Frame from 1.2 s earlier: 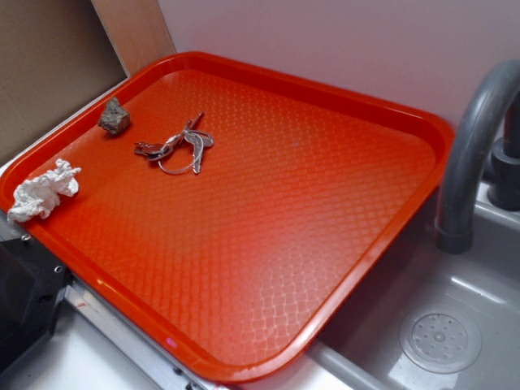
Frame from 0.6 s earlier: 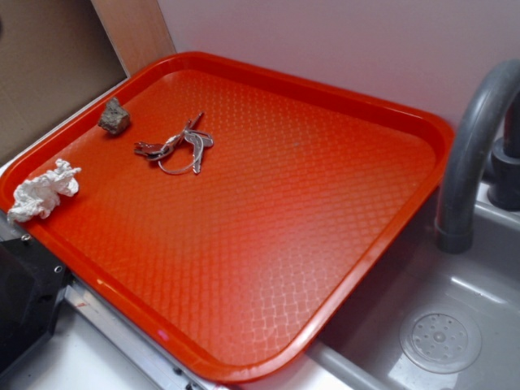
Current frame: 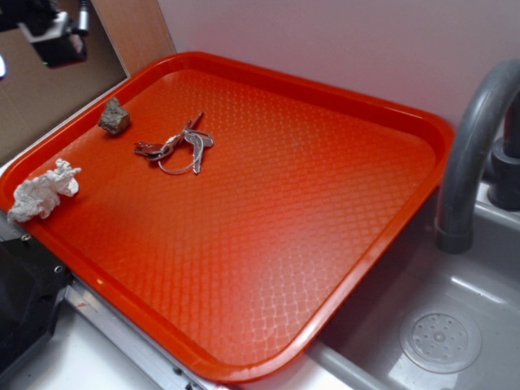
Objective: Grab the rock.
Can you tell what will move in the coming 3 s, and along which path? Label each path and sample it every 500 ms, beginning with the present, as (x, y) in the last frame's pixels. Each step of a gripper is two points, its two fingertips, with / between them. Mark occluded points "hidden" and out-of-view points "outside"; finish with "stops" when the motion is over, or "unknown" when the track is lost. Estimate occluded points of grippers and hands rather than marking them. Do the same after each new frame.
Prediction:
gray-brown rock: (115, 118) (115, 118) (115, 118) (116, 117) (119, 115) (104, 104) (87, 53)
robot's right gripper: (5, 68)/(72, 56) (46, 82)/(106, 69) (71, 94)/(126, 82) (94, 114)/(145, 102) (108, 117)/(152, 108) (102, 111)/(141, 112) (95, 51)/(129, 60)

